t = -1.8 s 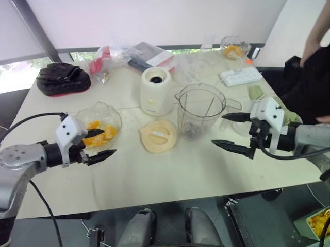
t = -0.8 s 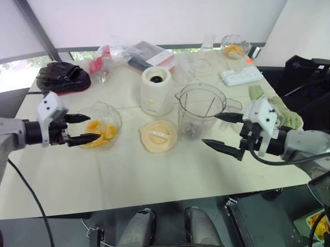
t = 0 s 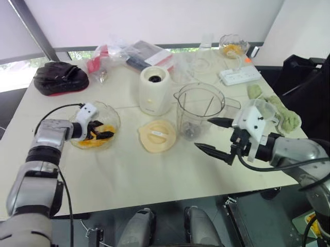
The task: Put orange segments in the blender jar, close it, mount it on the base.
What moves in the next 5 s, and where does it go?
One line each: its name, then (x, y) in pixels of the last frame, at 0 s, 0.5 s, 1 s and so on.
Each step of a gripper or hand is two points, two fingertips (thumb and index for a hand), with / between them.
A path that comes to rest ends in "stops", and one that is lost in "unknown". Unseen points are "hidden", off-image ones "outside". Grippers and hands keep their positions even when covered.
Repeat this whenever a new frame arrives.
orange segment: (110, 132) (109, 132) (109, 132) (107, 130) (100, 122) (103, 111) (156, 93) (201, 90) (199, 109) (196, 128) (201, 128)
left gripper: (103, 123)/(114, 134) (105, 125)/(115, 133) (106, 126)/(116, 131) (106, 125)/(114, 129) (101, 116)/(105, 118) (106, 103)/(109, 105) (160, 84)/(164, 87) (204, 80)/(210, 86) (188, 71)/(195, 83) (172, 62)/(180, 79) (152, 107)/(159, 122)
right gripper: (194, 144)/(207, 120) (194, 143)/(206, 120) (194, 143)/(206, 119) (193, 143)/(205, 119) (192, 143)/(204, 119) (190, 144)/(202, 121) (187, 151)/(202, 129) (186, 158)/(202, 137) (192, 163)/(208, 143) (198, 167)/(214, 148) (222, 148)/(244, 134)

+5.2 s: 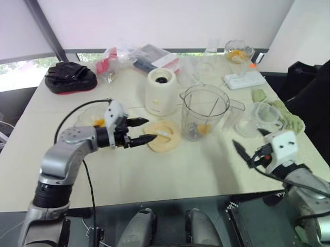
orange segment: (203, 129) (203, 129) (199, 128) stops
clear plastic measuring cup: (258, 120) (258, 120) (253, 118) (253, 118) (253, 118) (250, 116) (253, 117) (260, 118) (267, 96) (247, 79) (232, 76)
clear blender jar: (205, 112) (205, 112) (200, 111) (200, 111) (200, 111) (197, 110) stops
left gripper: (150, 120)/(158, 136) (164, 123)/(174, 139) (165, 122)/(174, 138) (163, 126)/(172, 142) (161, 129)/(170, 145) (159, 131)/(168, 147) (158, 131)/(168, 147) (158, 130)/(168, 147) (157, 130)/(166, 147) (158, 129)/(168, 145) (160, 128)/(169, 144)
right gripper: (233, 140)/(257, 129) (265, 132)/(294, 133) (275, 129)/(299, 131) (272, 124)/(294, 126) (267, 120)/(289, 121) (264, 119)/(282, 119) (269, 119)/(275, 119) (272, 119)/(277, 119) (282, 97)/(287, 96) (264, 71)/(269, 67) (252, 62)/(256, 56)

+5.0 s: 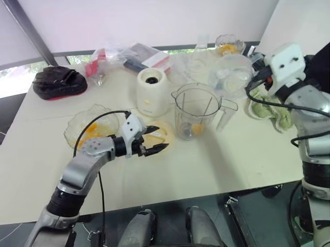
clear plastic measuring cup: (232, 76) (228, 81) (229, 81) (229, 81) (233, 81) (254, 80) (269, 95) (262, 112) (260, 115) (258, 118) (257, 119)
left gripper: (160, 128)/(169, 144) (161, 128)/(170, 145) (161, 130)/(170, 146) (162, 130)/(171, 146) (162, 130)/(171, 147) (162, 131)/(172, 148) (162, 132)/(171, 149) (161, 133)/(170, 150) (161, 134)/(170, 151) (161, 134)/(170, 151) (159, 134)/(167, 151)
right gripper: (252, 62)/(256, 56) (247, 63)/(251, 57) (248, 63)/(252, 57) (248, 63)/(251, 57) (252, 64)/(256, 58) (275, 72)/(279, 68) (289, 98)/(295, 97) (275, 118)/(282, 118) (273, 123)/(285, 124) (271, 128)/(288, 130) (265, 133)/(286, 135)

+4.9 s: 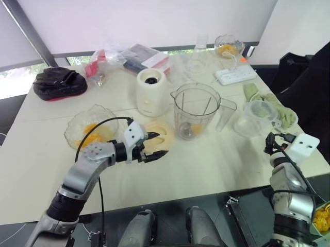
cream blender lid: (156, 136) (156, 136) (159, 136) (159, 136) (159, 136) (159, 136) (159, 136) (155, 128) (149, 122) (143, 119) (143, 116)
left gripper: (160, 134)/(169, 151) (154, 131)/(161, 148) (141, 122)/(145, 137) (152, 126)/(151, 142) (159, 123)/(158, 138) (160, 126)/(159, 141) (161, 129)/(161, 137) (156, 123)/(158, 129) (148, 117)/(151, 124) (142, 114)/(145, 120) (141, 111)/(145, 117)
right gripper: (271, 132)/(293, 135) (241, 138)/(259, 134) (202, 142)/(213, 127) (199, 152)/(211, 135) (201, 152)/(215, 136) (205, 153)/(221, 138) (211, 152)/(229, 137) (219, 138)/(239, 129) (223, 125)/(243, 122) (222, 116)/(241, 114) (220, 113)/(232, 110)

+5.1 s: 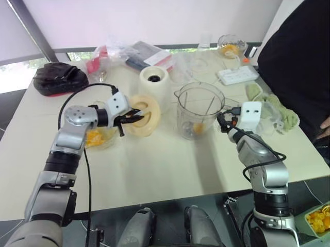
orange segment: (199, 128) (196, 128) (194, 127) (193, 127) (192, 127) (191, 127) (186, 133) (182, 135) (180, 135) stops
clear plastic measuring cup: (259, 119) (257, 118) (253, 116) stops
cream blender lid: (142, 115) (146, 72) (186, 74) (195, 92) (195, 92) (189, 98) (186, 102) (182, 103) (176, 104) (171, 105) (169, 105)
clear blender jar: (201, 110) (198, 109) (195, 109) (193, 109) (192, 109) (190, 109) (186, 114) (182, 117) (178, 117) (175, 118) (173, 118)
left gripper: (141, 110)/(144, 117) (144, 65)/(147, 75) (187, 65)/(188, 77) (197, 84)/(197, 94) (197, 84)/(197, 94) (191, 91)/(191, 100) (189, 95)/(188, 105) (186, 96)/(184, 106) (180, 96)/(178, 106) (175, 97)/(173, 106) (172, 96)/(171, 106)
right gripper: (219, 113)/(230, 110) (218, 111)/(225, 109) (215, 112)/(222, 110) (213, 114)/(220, 112) (212, 114)/(219, 112) (210, 112)/(217, 111) (204, 120)/(211, 118) (199, 124)/(206, 122) (196, 123)/(204, 121) (194, 121)/(202, 119) (192, 120)/(201, 118)
hand on the right: (321, 127)/(317, 138) (320, 124)/(316, 135) (313, 120)/(311, 131) stops

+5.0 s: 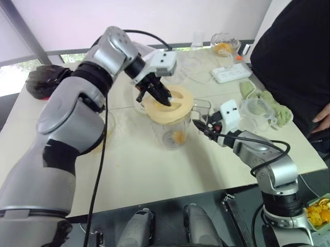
orange segment: (178, 136) (176, 137) (176, 139) (177, 140) (179, 139) (181, 137) (180, 136) (182, 136) (185, 126) (194, 101) (184, 66)
cream blender lid: (169, 105) (166, 107) (165, 110) (166, 110) (169, 108) (171, 106) (169, 106) (171, 107) (178, 96) (189, 58) (174, 9)
clear blender jar: (173, 118) (170, 119) (169, 122) (169, 122) (172, 121) (174, 120) (172, 120) (173, 120) (179, 110) (189, 79) (175, 42)
left gripper: (172, 96)/(171, 106) (170, 100)/(168, 109) (168, 103)/(167, 112) (169, 103)/(169, 111) (172, 99)/(173, 107) (174, 98)/(175, 105) (155, 96)/(163, 103) (130, 95)/(147, 102) (112, 118)/(133, 123) (122, 120)/(142, 126) (126, 118)/(146, 125)
right gripper: (192, 120)/(201, 118) (190, 121)/(199, 118) (189, 121)/(198, 119) (189, 120)/(199, 117) (193, 113)/(201, 111) (195, 109)/(203, 106) (194, 107)/(202, 103) (196, 106)/(204, 103) (204, 99)/(212, 96) (217, 67)/(224, 65) (206, 26)/(213, 24)

